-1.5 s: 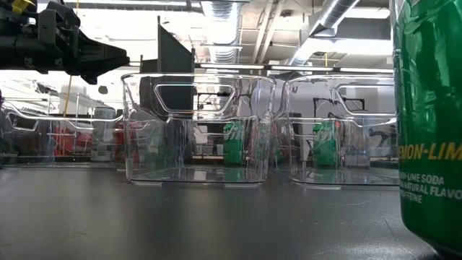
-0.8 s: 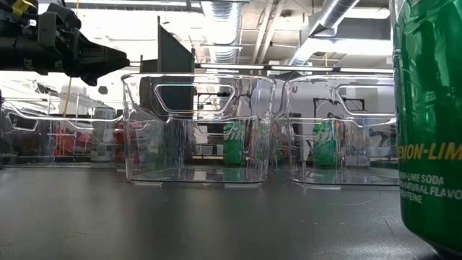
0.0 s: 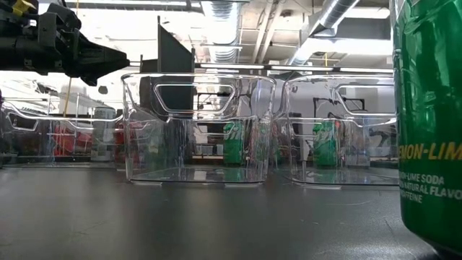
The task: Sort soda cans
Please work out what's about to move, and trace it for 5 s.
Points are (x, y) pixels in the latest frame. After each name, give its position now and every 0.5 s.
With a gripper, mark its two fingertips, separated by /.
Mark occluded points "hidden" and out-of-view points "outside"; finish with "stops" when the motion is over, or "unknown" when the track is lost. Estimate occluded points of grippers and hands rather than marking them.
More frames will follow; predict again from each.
green Sprite can: hidden hidden hidden (326, 50) (275, 52) (239, 66) (232, 95) (233, 113) (237, 127) (235, 127) (253, 75)
right gripper: outside outside outside (325, 42)/(327, 46) (275, 44)/(277, 48) (237, 58)/(240, 63) (232, 88)/(234, 91) (232, 107)/(235, 109) (233, 122)/(236, 123) (231, 121)/(235, 123) (253, 64)/(255, 69)

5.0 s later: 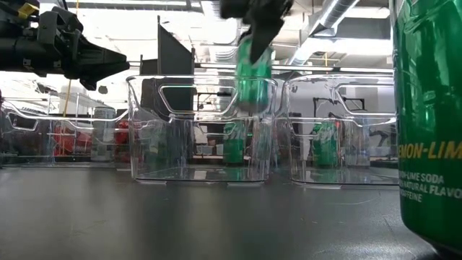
green Sprite can: (253, 75) (272, 102) (292, 129) (291, 131) stops
right gripper: (253, 64)/(255, 69) (269, 94)/(273, 96) (286, 123)/(291, 124) (285, 127)/(290, 127) (285, 128)/(290, 129) (286, 115)/(291, 115) (287, 93)/(293, 90) (288, 71)/(294, 66) (312, 75)/(327, 74) (329, 85)/(354, 84) (335, 98)/(364, 96)

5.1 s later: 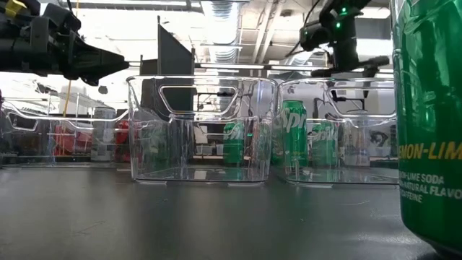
white Celsius can: (357, 138) (357, 138) (357, 138) (357, 138) (357, 138) (357, 138) (357, 138) (354, 132) (332, 105) (298, 65) (265, 26)
right gripper: (336, 100)/(365, 98) (339, 110)/(370, 106) (341, 112)/(371, 108) (342, 117)/(373, 115) (343, 120)/(373, 118) (344, 127)/(373, 125) (345, 130)/(371, 129) (342, 122)/(367, 120) (320, 91)/(343, 91) (287, 50)/(308, 52) (254, 9)/(273, 13)

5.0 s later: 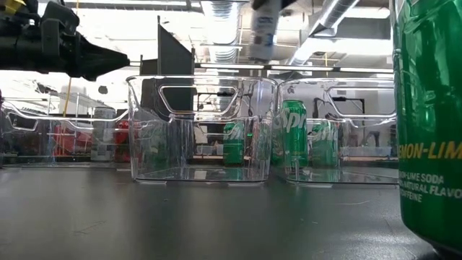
white Celsius can: (265, 26) (214, 54) (206, 74) (200, 67) (191, 110) (190, 116) (189, 119) (188, 123) stops
right gripper: (254, 9)/(273, 13) (202, 36)/(228, 41) (194, 56)/(222, 58) (189, 50)/(217, 55) (177, 95)/(202, 97) (176, 100)/(202, 100) (176, 103)/(202, 103) (174, 99)/(203, 99) (172, 94)/(204, 95) (169, 92)/(204, 92) (169, 87)/(200, 89)

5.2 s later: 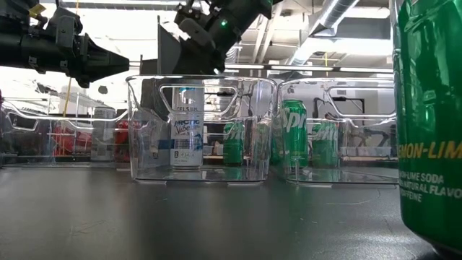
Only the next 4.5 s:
left gripper: (128, 59)/(128, 68) (128, 60)/(128, 68) (128, 62)/(128, 71) (128, 64)/(128, 72) (127, 69)/(127, 76) (127, 74)/(126, 79) (127, 77)/(126, 83) stops
right gripper: (170, 84)/(198, 87) (177, 50)/(187, 56) (206, 11)/(212, 12) (246, 37)/(254, 43) (276, 70)/(291, 73) (307, 102)/(327, 102) (312, 117)/(337, 114) (312, 121)/(341, 119) (314, 128)/(343, 127) (316, 133)/(344, 133)

